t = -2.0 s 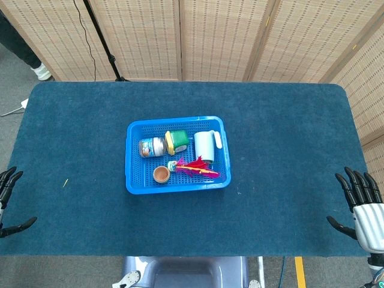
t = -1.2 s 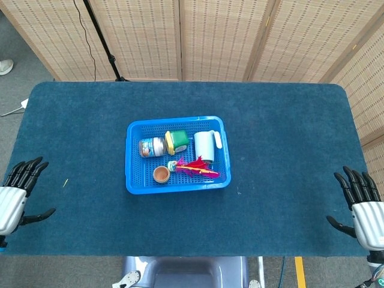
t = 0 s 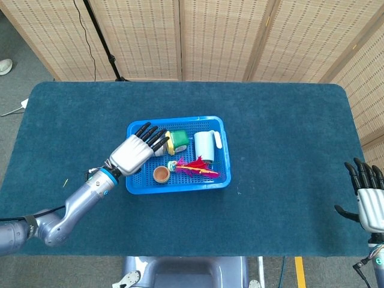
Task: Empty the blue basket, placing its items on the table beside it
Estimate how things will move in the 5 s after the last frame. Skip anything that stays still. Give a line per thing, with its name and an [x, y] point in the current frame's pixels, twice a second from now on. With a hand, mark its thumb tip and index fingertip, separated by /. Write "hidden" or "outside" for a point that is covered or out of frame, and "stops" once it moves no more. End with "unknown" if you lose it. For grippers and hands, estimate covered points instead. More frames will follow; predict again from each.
small terracotta pot: [161, 175] [161, 175] [161, 175] [164, 176] [169, 176] [163, 171] [151, 156] [104, 145] [98, 159] hidden [99, 160]
left robot hand: [142, 170]/[169, 138] [162, 175]/[178, 151] [167, 178]/[184, 157] [170, 178]/[187, 161] [170, 178]/[182, 161] [165, 174]/[176, 157] [150, 159]/[161, 144] [102, 147]/[110, 132] [97, 161]/[112, 130] [119, 163]/[134, 127] [156, 163]/[171, 130]
right robot hand: [335, 206]/[345, 163] [336, 206]/[348, 163] [337, 206]/[347, 163] [337, 206]/[347, 163] [336, 207]/[347, 164] [334, 208]/[345, 164] [333, 209]/[343, 166] [329, 211]/[337, 167] [328, 212]/[335, 168] [331, 211]/[340, 166] [336, 209]/[347, 164]

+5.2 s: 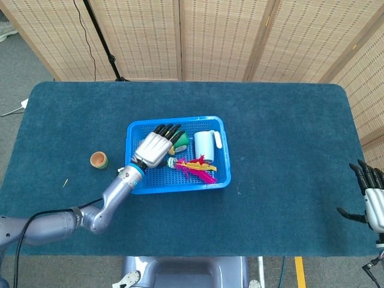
green box with yellow lid: [177, 142] [177, 142] [177, 142] [177, 141] [162, 126] [110, 110] hidden hidden [103, 135] stops
left robot hand: [169, 163]/[184, 132] [175, 161]/[190, 131] [173, 161]/[188, 130] [172, 155]/[186, 129] [157, 141]/[168, 113] [109, 124]/[111, 93] [113, 142]/[118, 106] [128, 161]/[138, 119] [156, 171]/[170, 131] [159, 169]/[167, 131] [160, 170]/[167, 134]
right robot hand: [337, 209]/[350, 164] [338, 208]/[351, 163] [337, 208]/[350, 164] [337, 208]/[350, 164] [336, 209]/[348, 165] [331, 211]/[341, 167] [328, 213]/[337, 168] [328, 213]/[337, 168] [331, 212]/[342, 167] stops

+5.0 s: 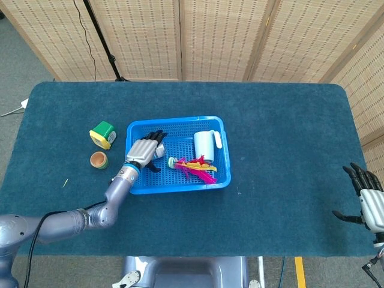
clear jar with blue label: [152, 150] [154, 153] [147, 146] [106, 143] [82, 174] [83, 183] stops
left robot hand: [160, 170]/[167, 134] [159, 163]/[163, 139] [153, 155]/[156, 132] [114, 153]/[114, 127] [92, 184]/[92, 156] [89, 194]/[87, 154] [69, 191]/[60, 146] [54, 191]/[39, 144] [46, 191]/[27, 143] [50, 191]/[34, 144] [55, 191]/[41, 144]
right robot hand: [333, 211]/[343, 167] [332, 211]/[343, 167] [332, 211]/[342, 168] [330, 213]/[340, 168] [327, 215]/[335, 170] [323, 211]/[329, 166] [295, 192]/[291, 149] [232, 175]/[211, 138] [198, 161]/[169, 133] [199, 159]/[175, 139] [198, 161]/[181, 148]

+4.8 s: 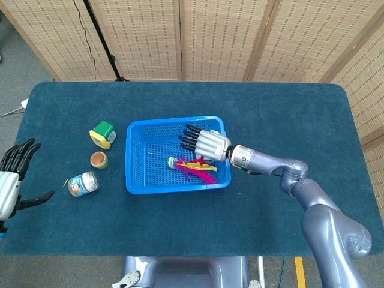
light blue mug: [206, 146] [206, 146] [209, 145] [215, 128] [255, 123] [283, 140] [274, 150] [280, 156] stops
left robot hand: [54, 191]/[40, 145] [56, 190]/[43, 143] [56, 190]/[43, 143] [59, 194]/[48, 146] [62, 198]/[52, 150] [63, 199]/[54, 151] [60, 198]/[51, 150] [57, 198]/[48, 150] stops
right robot hand: [199, 161]/[181, 145] [196, 162]/[181, 153] [197, 161]/[189, 152] [203, 146]/[194, 141] [241, 140]/[231, 131] [266, 152]/[252, 135] [255, 160]/[231, 131] [221, 163]/[204, 125] [203, 168]/[191, 144] [203, 170]/[193, 151] [205, 169]/[201, 159]

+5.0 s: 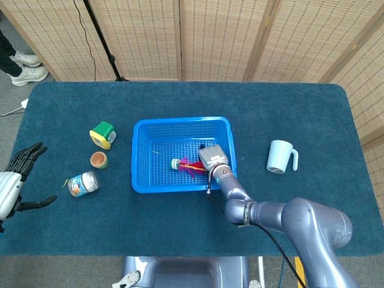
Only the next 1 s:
colourful feather shuttlecock: [196, 167] [190, 154] [242, 112]
left robot hand: [57, 196]/[47, 148] [58, 200]/[50, 151] [62, 204]/[56, 155]
right robot hand: [205, 169]/[201, 159] [208, 161]/[200, 148] [260, 125]/[257, 109]

